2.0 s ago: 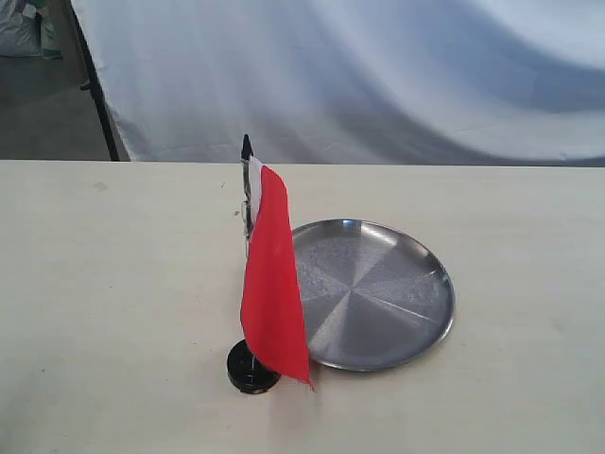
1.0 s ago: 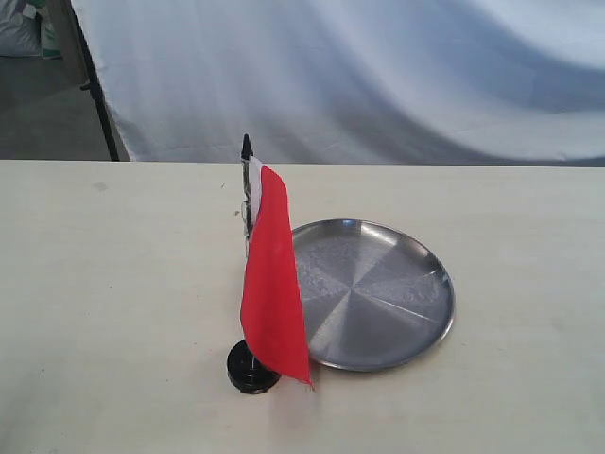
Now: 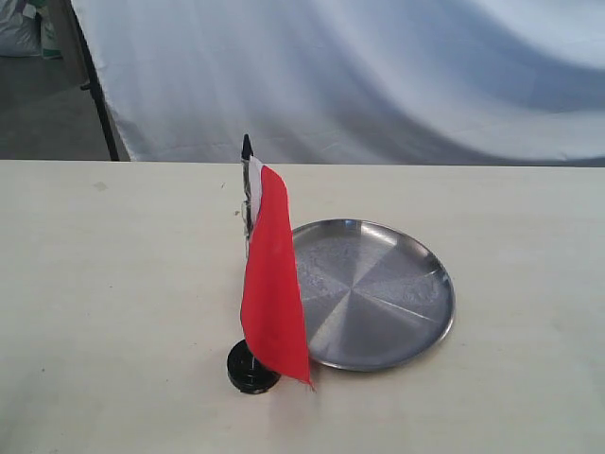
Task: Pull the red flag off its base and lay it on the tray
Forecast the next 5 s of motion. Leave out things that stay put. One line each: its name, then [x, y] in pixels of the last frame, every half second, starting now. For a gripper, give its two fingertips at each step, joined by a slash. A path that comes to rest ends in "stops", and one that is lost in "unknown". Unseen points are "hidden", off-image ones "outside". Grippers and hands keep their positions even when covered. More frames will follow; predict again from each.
red flag on black pole: [269, 276] [269, 276] [269, 276] [269, 276] [269, 273] [265, 263] [262, 251] [262, 241] [259, 234] [257, 228] [262, 225]
robot's right gripper: outside outside [489, 356]/[489, 356] [383, 393]/[383, 393] [268, 394]/[268, 393] [255, 365]/[257, 364] [228, 361]/[267, 337] [237, 336]/[267, 318] [242, 324]/[245, 322] [235, 333]/[238, 331] [237, 322]/[240, 320]

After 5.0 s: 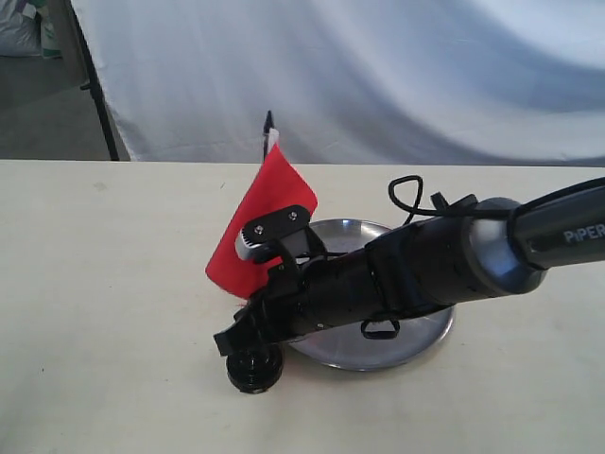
red flag on black pole: [262, 225] [267, 185] [310, 195] [353, 205] [353, 235] [354, 247] stops
robot's right gripper: [237, 322]/[240, 320] [228, 281]/[231, 280] [295, 263]/[298, 262] [307, 287]/[310, 287] [287, 289]/[324, 288] [273, 296]/[277, 296] [254, 201]/[254, 201] [433, 229]/[433, 229] [522, 350]/[522, 350] [521, 370]/[521, 370] [521, 367]/[521, 367]

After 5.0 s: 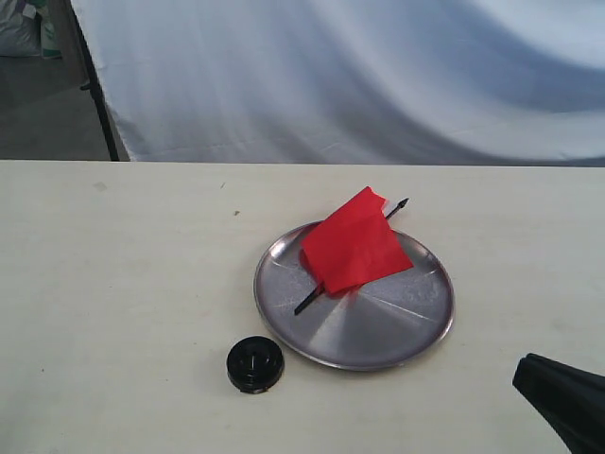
robot's right gripper: [521, 367]/[521, 367] [474, 417]/[474, 417] [471, 442]/[471, 442] [538, 361]/[538, 361] outside outside outside [603, 398]/[603, 398] stops

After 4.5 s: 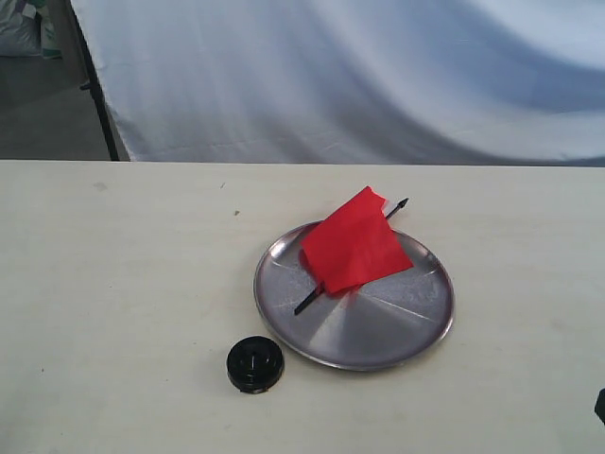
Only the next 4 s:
robot's right gripper: [603, 398]/[603, 398] [603, 398]/[603, 398] outside stops

